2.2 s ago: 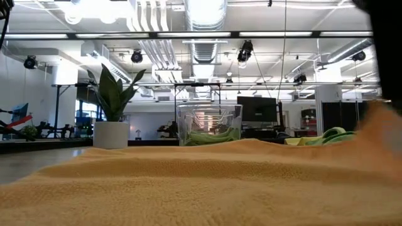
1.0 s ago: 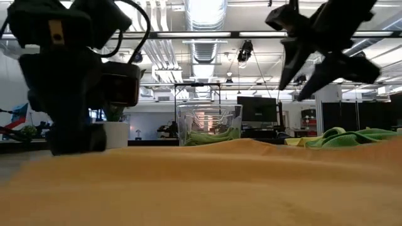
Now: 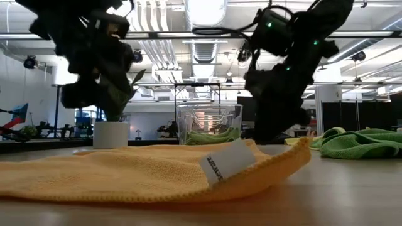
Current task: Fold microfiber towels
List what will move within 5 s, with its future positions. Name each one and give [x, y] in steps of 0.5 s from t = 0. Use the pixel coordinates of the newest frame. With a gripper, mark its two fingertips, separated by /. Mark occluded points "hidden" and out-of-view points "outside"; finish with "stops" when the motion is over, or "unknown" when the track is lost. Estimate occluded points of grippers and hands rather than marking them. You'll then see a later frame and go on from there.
orange microfiber towel: [148, 170] [150, 176] [151, 180] [144, 179] [136, 178] [129, 177] [127, 177] [122, 174] [124, 168] [133, 166] [151, 159]
robot's left gripper: [118, 115]/[129, 97] [109, 174]/[116, 165] [85, 169]/[86, 168] [94, 141]/[94, 141] outside outside outside outside outside outside outside
robot's right gripper: [255, 140]/[261, 144] [226, 131]/[234, 135] [225, 144]/[233, 147] [232, 92]/[236, 97] [326, 40]/[306, 53] [384, 188]/[295, 158] [298, 204]/[291, 199] [268, 171]/[268, 170] [219, 127]/[219, 127] [249, 124]/[249, 124] [279, 132]/[278, 132]

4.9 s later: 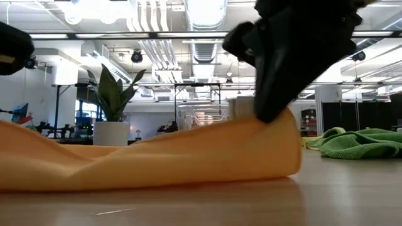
orange microfiber towel: [151, 159] [151, 161] [144, 141] [138, 121] [141, 89] [154, 55] [168, 65] [176, 75] [179, 67] [182, 75] [183, 101]
robot's left gripper: outside outside outside outside outside outside outside outside outside [110, 11]/[110, 11] [56, 48]/[56, 48]
robot's right gripper: [262, 121]/[262, 120] [310, 147]/[292, 146] [352, 187]/[335, 185] [294, 91]/[294, 91] [277, 7]/[277, 7] outside outside outside [257, 7]/[257, 7] outside [286, 18]/[286, 18]

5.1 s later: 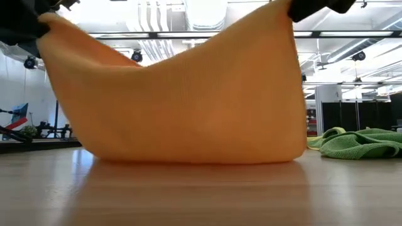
orange microfiber towel: [183, 107] [188, 121] [193, 135] [198, 142] [195, 148] [194, 150] [195, 151] [195, 151] [201, 151] [204, 151] [206, 151]
robot's left gripper: [52, 38]/[52, 38] [95, 73]/[95, 73] [116, 95]/[116, 95] [129, 119]/[129, 119] [134, 129]/[134, 129] [134, 116]/[138, 117] [108, 123]/[105, 106] [111, 127]/[86, 125] [122, 157]/[101, 164] [120, 161]/[102, 168] [109, 164]/[108, 164]
robot's right gripper: [291, 21]/[291, 21] [302, 70]/[302, 70] [288, 106]/[288, 106] [278, 116]/[278, 116] [276, 130]/[278, 129] [268, 114]/[274, 113] [258, 76]/[262, 83] [300, 123]/[289, 120] [303, 139]/[288, 135] [307, 171]/[294, 164] [302, 169]/[300, 167]

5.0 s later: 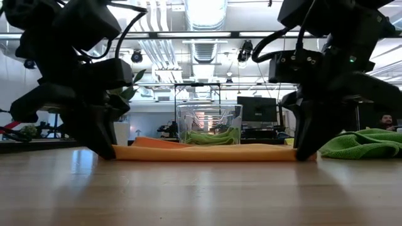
orange microfiber towel: [206, 151] [194, 145] [185, 135] [183, 139] [186, 145] [187, 148] stops
robot's left gripper: [109, 164]/[108, 164] [71, 157]/[71, 157] [77, 97]/[77, 97] [88, 126]/[88, 126] [102, 141]/[102, 141] [99, 134]/[93, 138] [88, 119]/[86, 112] [69, 151]/[81, 130] [74, 162]/[89, 143] [77, 150]/[89, 127] [94, 139]/[107, 116]
robot's right gripper: [302, 169]/[300, 167] [315, 156]/[315, 156] [306, 109]/[306, 109] [275, 124]/[275, 124] [275, 133]/[275, 133] [279, 129]/[279, 129] [219, 47]/[222, 59] [170, 45]/[176, 56] [176, 66]/[181, 73] [181, 143]/[185, 142] [184, 161]/[184, 161]

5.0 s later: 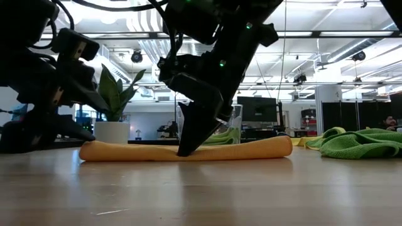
orange microfiber towel: [187, 151] [188, 151] [186, 152] [185, 152] [185, 152] [185, 152] [186, 151] [189, 143] [188, 118] [186, 94] [168, 66]
robot's left gripper: [94, 139]/[107, 116] [82, 155]/[97, 134] [81, 157]/[96, 137] [79, 159]/[93, 139] [76, 159]/[91, 139] [75, 159]/[88, 139] [74, 159]/[88, 138] [75, 157]/[88, 136] [88, 129]/[98, 106] [113, 81]/[118, 58] [124, 91]/[131, 70]
robot's right gripper: [184, 161]/[184, 161] [184, 152]/[184, 152] [181, 136]/[181, 136] [178, 124]/[182, 126] [180, 127]/[186, 132] [184, 148]/[189, 150] [191, 162]/[193, 162] [187, 124]/[188, 125] [186, 92]/[186, 92] [178, 65]/[178, 65] [159, 32]/[159, 32]

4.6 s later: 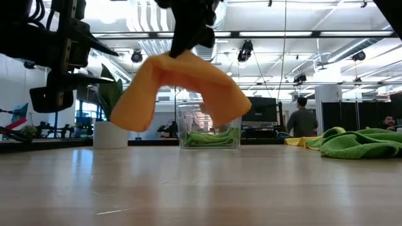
orange microfiber towel: [180, 88] [165, 61] [172, 53] [211, 62] [223, 71] [183, 106] [207, 153] [209, 154] [213, 153] stops
robot's left gripper: [113, 82]/[118, 59] [130, 88]/[137, 67] [151, 84]/[159, 60] [140, 94]/[148, 70] [134, 91]/[141, 65] [87, 87]/[94, 65] [88, 77]/[94, 57] [92, 87]/[98, 66] [114, 124]/[119, 98] [117, 114]/[124, 87] [152, 136]/[160, 127]
robot's right gripper: [175, 58]/[175, 58] [154, 27]/[154, 27] [146, 20]/[146, 20] [192, 30]/[192, 30] [203, 31]/[203, 31] [181, 95]/[181, 95] [206, 151]/[207, 151] [203, 119]/[210, 125] [228, 153]/[231, 154] [220, 104]/[226, 110] [279, 125]/[289, 131]

